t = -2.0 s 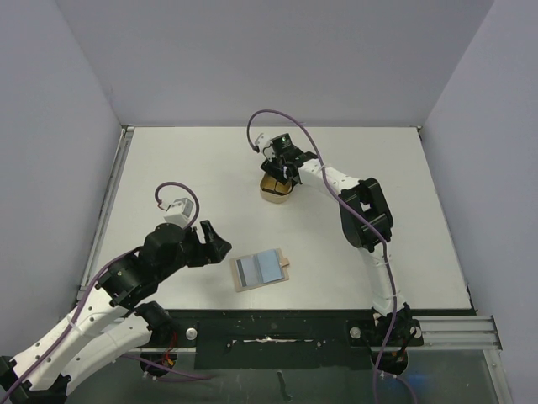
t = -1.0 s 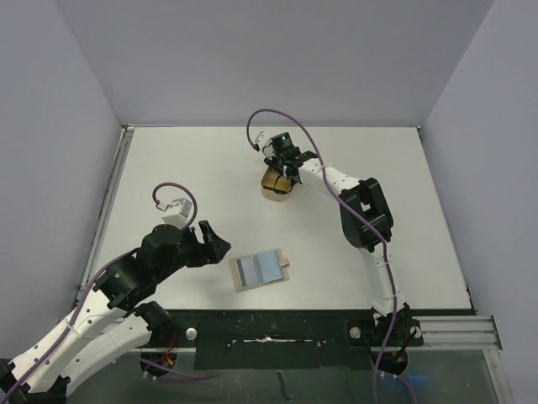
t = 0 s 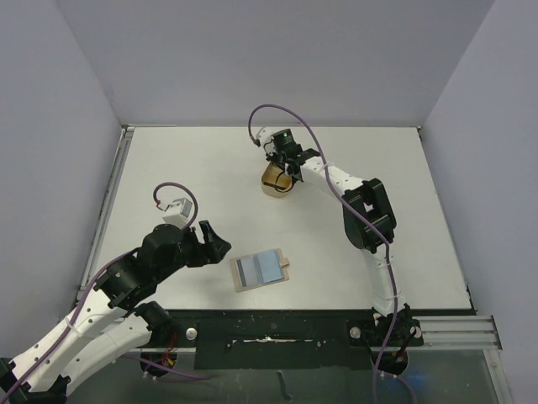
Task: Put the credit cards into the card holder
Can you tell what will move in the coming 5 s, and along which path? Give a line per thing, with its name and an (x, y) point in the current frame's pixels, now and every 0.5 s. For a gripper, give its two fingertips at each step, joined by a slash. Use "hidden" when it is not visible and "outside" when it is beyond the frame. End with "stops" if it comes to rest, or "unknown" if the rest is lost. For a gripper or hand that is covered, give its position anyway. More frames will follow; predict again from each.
grey credit card with black stripe: hidden hidden (267, 184) (261, 197) (251, 217) (241, 236) (241, 250) (242, 262) (243, 271) (244, 277) (245, 277)
robot's left gripper: (209, 247)/(228, 245) (209, 247)/(229, 245) (217, 249)/(233, 246) (233, 237)/(240, 234) (238, 230)/(238, 230) (236, 237)/(236, 237) (243, 264)/(243, 264) (240, 264)/(240, 264) (240, 269)/(240, 269) (241, 273)/(241, 273) (242, 274)/(242, 274)
robot's right gripper: (289, 161)/(291, 159) (290, 160)/(290, 160) (279, 176)/(279, 176) (257, 220)/(257, 220) (249, 237)/(249, 237) (259, 243)/(268, 240) (269, 255)/(279, 252) (274, 262)/(278, 260) (271, 268)/(273, 267) stops

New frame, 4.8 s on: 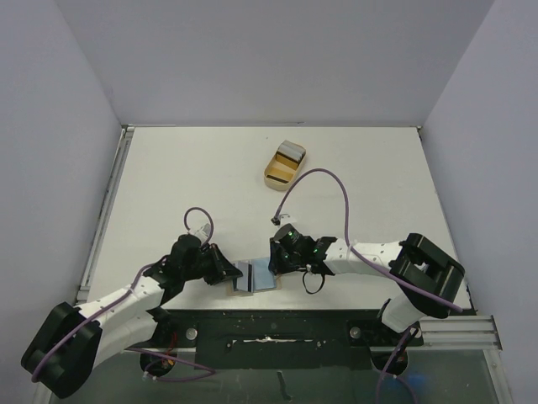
grey credit card with black stripe: (245, 277) (245, 276) (245, 275) (246, 274) (248, 274) (249, 274) (251, 274) (252, 274) stops
robot's left gripper: (242, 273)/(242, 273) (242, 273)/(242, 273) (242, 272)/(242, 272) (243, 272)/(243, 272) (244, 272)/(244, 272) (246, 272)/(246, 272) (249, 270)/(249, 270) (249, 271)/(249, 271) (250, 272)/(250, 272) (251, 270)/(251, 270) (250, 272)/(254, 269)

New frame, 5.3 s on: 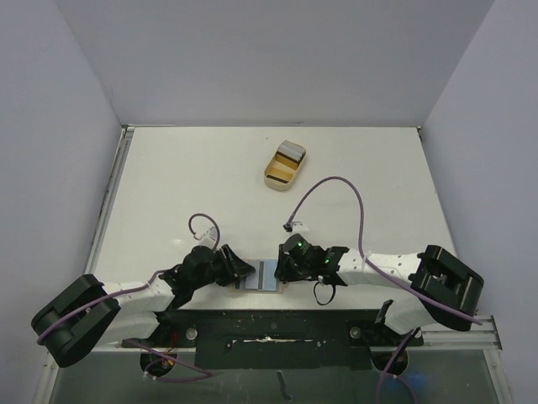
tan card holder with blue sleeves: (256, 275) (256, 275) (256, 275) (257, 274) (253, 274) (248, 274) stops
robot's left gripper: (248, 272)/(254, 269) (250, 272)/(255, 269) (259, 270)/(264, 268) (256, 270)/(262, 268) (260, 271)/(263, 270) (252, 269)/(259, 268) (247, 270)/(254, 269) (248, 269)/(257, 268) (236, 267)/(246, 264) (217, 268)/(229, 262) (213, 275)/(226, 268)
robot's right gripper: (277, 275)/(280, 275) (277, 275)/(282, 275) (277, 276)/(281, 276) (281, 273)/(288, 273) (282, 276)/(286, 275) (273, 272)/(277, 271) (267, 269)/(271, 269) (268, 268)/(274, 267) (264, 273)/(277, 269) (264, 276)/(278, 270) (271, 269)/(276, 267)

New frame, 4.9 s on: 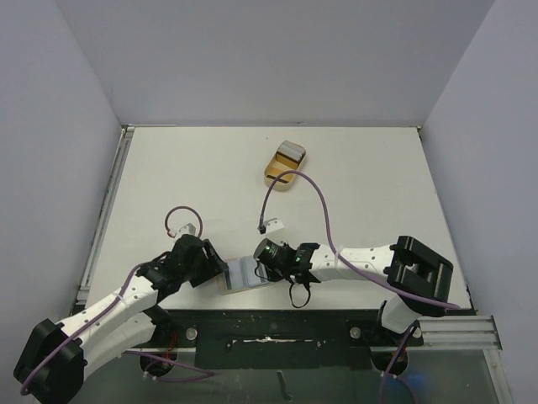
tan card holder with blue sleeves: (244, 274) (247, 273) (251, 273) (256, 272) (261, 271) (264, 270) (267, 269) (267, 269) (265, 270) stops
robot's left gripper: (213, 275)/(226, 268) (219, 274)/(231, 267) (232, 266)/(240, 260) (245, 265)/(251, 260) (252, 266)/(261, 261) (254, 265)/(262, 261) (255, 265)/(260, 263) (258, 264)/(262, 263) (248, 264)/(256, 261) (245, 271)/(254, 267) (247, 269)/(252, 266)
robot's right gripper: (271, 270)/(276, 268) (275, 268)/(275, 268) (277, 270)/(277, 270) (279, 269)/(279, 269) (283, 268)/(283, 268) (283, 266)/(284, 266) (283, 266)/(283, 266) (274, 264)/(275, 263) (271, 264)/(271, 264) (270, 268)/(271, 268) (267, 269)/(268, 269)

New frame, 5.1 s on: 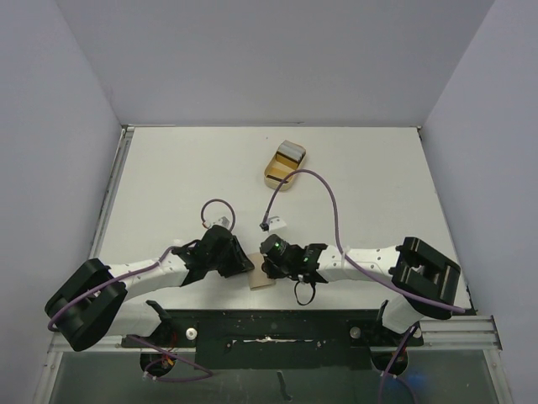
robot's right gripper: (266, 268)/(268, 268) (260, 264)/(266, 262) (273, 261)/(276, 260) (267, 263)/(270, 263) (264, 268)/(267, 268) (262, 268)/(265, 268) (266, 265)/(268, 265) (266, 267)/(268, 266) stops

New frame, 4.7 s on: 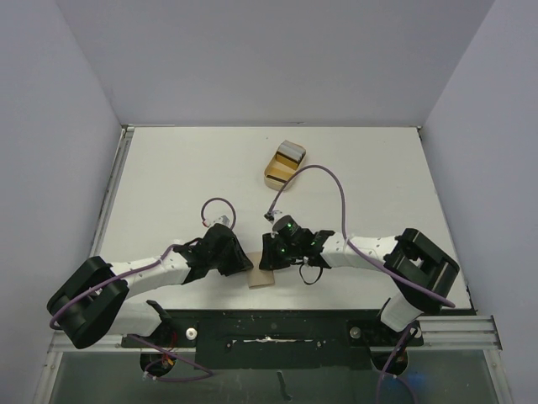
robot's left gripper: (247, 267)/(251, 266) (246, 268)/(250, 267) (244, 270)/(248, 268) (245, 269)/(249, 267) (247, 268)/(250, 267) (247, 268)/(251, 266) (247, 268)/(250, 267) (247, 268)/(251, 266) (247, 268)/(250, 266) (245, 269)/(248, 267) (232, 249)/(243, 245)
robot's right gripper: (261, 268)/(264, 267) (264, 269)/(267, 269) (265, 264)/(268, 263) (264, 266)/(266, 265) (263, 267)/(265, 266) (263, 268)/(265, 267) (263, 268)/(264, 267) (262, 269)/(264, 269) (263, 270)/(265, 270) (264, 270)/(265, 270) (267, 258)/(275, 256)

